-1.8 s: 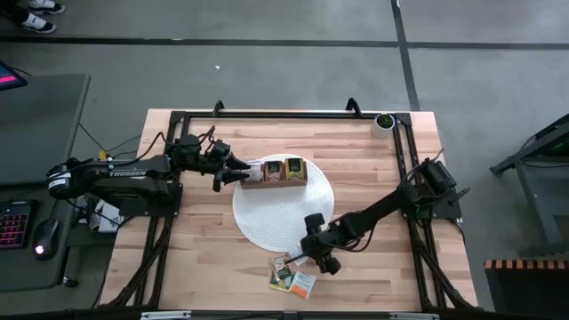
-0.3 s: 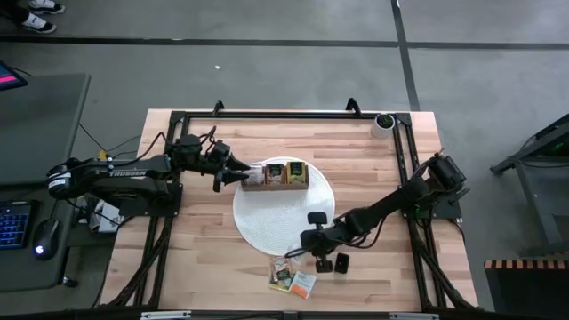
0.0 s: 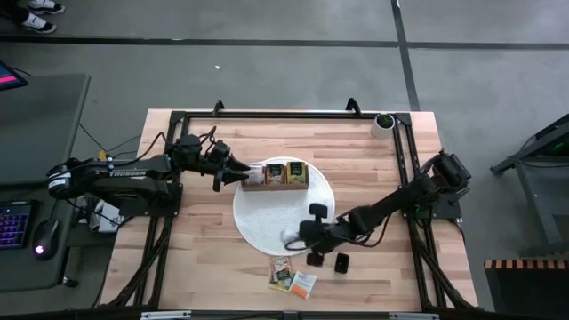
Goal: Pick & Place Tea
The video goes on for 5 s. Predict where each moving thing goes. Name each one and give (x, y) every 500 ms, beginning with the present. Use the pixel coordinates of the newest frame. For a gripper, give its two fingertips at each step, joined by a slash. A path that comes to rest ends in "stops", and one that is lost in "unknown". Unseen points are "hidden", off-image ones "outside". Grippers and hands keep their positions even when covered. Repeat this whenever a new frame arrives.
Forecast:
white and orange tea packet: (290, 237) (276, 185) (276, 147) (274, 138) (271, 129) (269, 128) (269, 129) (270, 129) (270, 133) (270, 145) (260, 162)
robot's left gripper: (251, 170)/(250, 177) (251, 160)/(249, 167) (247, 141)/(245, 150) (246, 137)/(246, 147) (260, 135)/(260, 147) (268, 127)/(269, 138) (270, 118)/(271, 129) (270, 121)/(272, 128) (271, 127)/(272, 127) (273, 137)/(273, 137) (262, 156)/(262, 156)
robot's right gripper: (296, 238)/(296, 237) (280, 192)/(281, 190) (278, 154)/(279, 153) (276, 145)/(277, 144) (273, 132)/(275, 131) (273, 134)/(274, 132) (273, 136)/(275, 134) (273, 136)/(274, 135) (269, 141)/(273, 137) (273, 144)/(281, 135) (287, 152)/(294, 142)

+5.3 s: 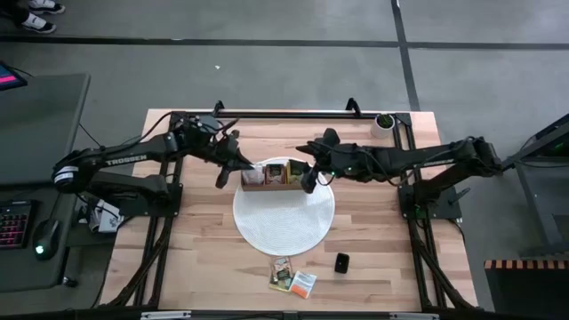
robot's left gripper: (255, 167)/(255, 167) (257, 181)/(257, 181) (262, 180)/(262, 180) (261, 172)/(261, 173) (260, 172)/(260, 172) (262, 173)/(261, 179) (258, 164)/(258, 175) (251, 159)/(252, 170) (254, 163)/(254, 175) (251, 180)/(250, 190) (251, 198)/(251, 209)
robot's right gripper: (290, 159)/(296, 148) (290, 164)/(296, 153) (290, 165)/(296, 154) (291, 165)/(296, 155) (291, 166)/(297, 155) (291, 166)/(297, 155) (293, 169)/(298, 157) (294, 173)/(299, 161) (295, 179)/(299, 168) (306, 215)/(307, 202) (309, 260)/(309, 247)

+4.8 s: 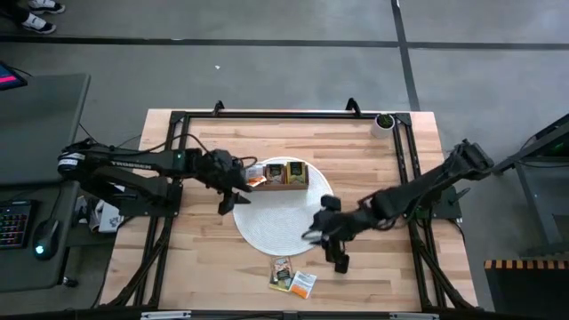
white and orange tea packet: (302, 284) (302, 284) (302, 284) (302, 285) (301, 285) (301, 286) (300, 287) (300, 287) (299, 284) (309, 279) (299, 249)
robot's left gripper: (251, 191)/(251, 202) (249, 215)/(249, 226) (237, 235)/(236, 248) (232, 240)/(230, 253) (232, 240)/(230, 253) (230, 238)/(229, 251) stops
robot's right gripper: (310, 243)/(310, 230) (310, 282)/(310, 269) (304, 286)/(306, 274) (304, 285)/(306, 271) (300, 295)/(304, 277) (300, 292)/(304, 275) (302, 289)/(306, 274) (305, 284)/(306, 276) (307, 280)/(307, 279) (313, 272)/(313, 271) (300, 250)/(300, 250)

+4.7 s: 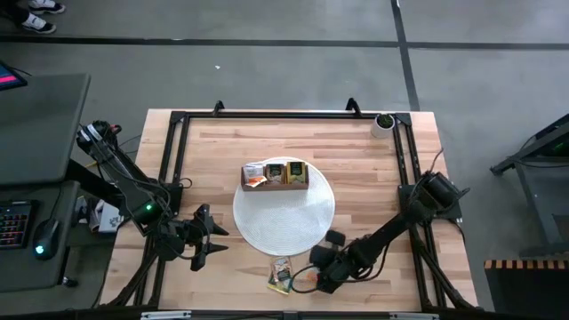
white and orange tea packet: (314, 276) (291, 236) (269, 196) hidden hidden hidden hidden hidden hidden hidden hidden
robot's right gripper: (316, 263)/(316, 263) (289, 237)/(289, 237) (264, 190)/(264, 190) (251, 205)/(251, 205) (251, 184)/(251, 184) (250, 172)/(250, 172) (252, 176)/(252, 176) (250, 179)/(250, 179) stops

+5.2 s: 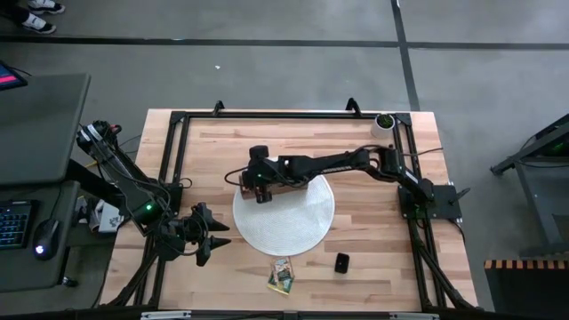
robot's right gripper: (247, 175)/(247, 175) (246, 178)/(246, 178) (247, 181)/(246, 174) (246, 182)/(245, 171) (246, 179)/(245, 169) (251, 194)/(251, 193) (250, 190)/(250, 190) (245, 197)/(245, 197) (246, 194)/(246, 194) (251, 189)/(251, 189) (251, 189)/(251, 189)

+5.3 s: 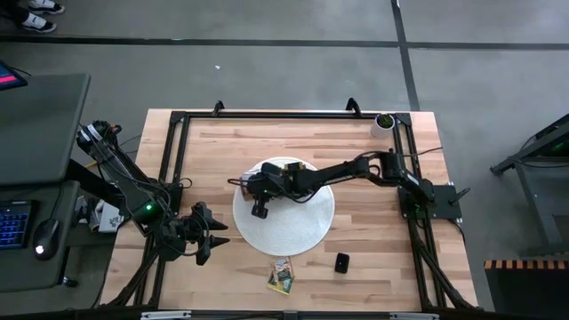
robot's left gripper: (228, 229)/(230, 240) (228, 229)/(230, 240) (228, 229)/(230, 241) (228, 230)/(229, 241) (227, 232)/(228, 244) (224, 238)/(225, 250) stops
robot's right gripper: (249, 193)/(249, 193) (248, 198)/(248, 198) (279, 246)/(279, 246) (284, 262)/(284, 262) (278, 270)/(280, 266) (276, 283)/(279, 268) (284, 278)/(281, 262) (285, 278)/(282, 262) (286, 279)/(284, 264) (287, 279)/(287, 266) (288, 274)/(288, 269)

